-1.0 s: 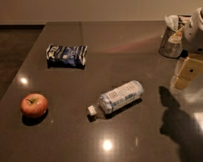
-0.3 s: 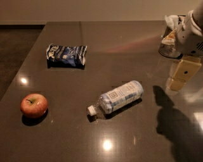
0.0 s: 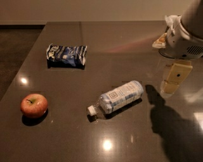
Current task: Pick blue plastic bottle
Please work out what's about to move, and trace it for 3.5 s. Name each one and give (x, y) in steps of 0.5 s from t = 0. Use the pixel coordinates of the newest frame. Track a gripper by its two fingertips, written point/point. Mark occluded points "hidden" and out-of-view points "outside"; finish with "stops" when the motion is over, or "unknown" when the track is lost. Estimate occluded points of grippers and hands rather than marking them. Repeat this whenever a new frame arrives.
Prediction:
blue-labeled plastic water bottle: (117, 98) (117, 98) (117, 98) (117, 98) (118, 98) (123, 94) (128, 80) (132, 67)
robot gripper: (165, 96)/(153, 46) (155, 102)/(136, 54) (145, 108)/(122, 63) (141, 109)/(120, 72) (136, 105)/(126, 84) (141, 98)/(132, 80) (147, 85)/(140, 67) (152, 75)/(145, 56)

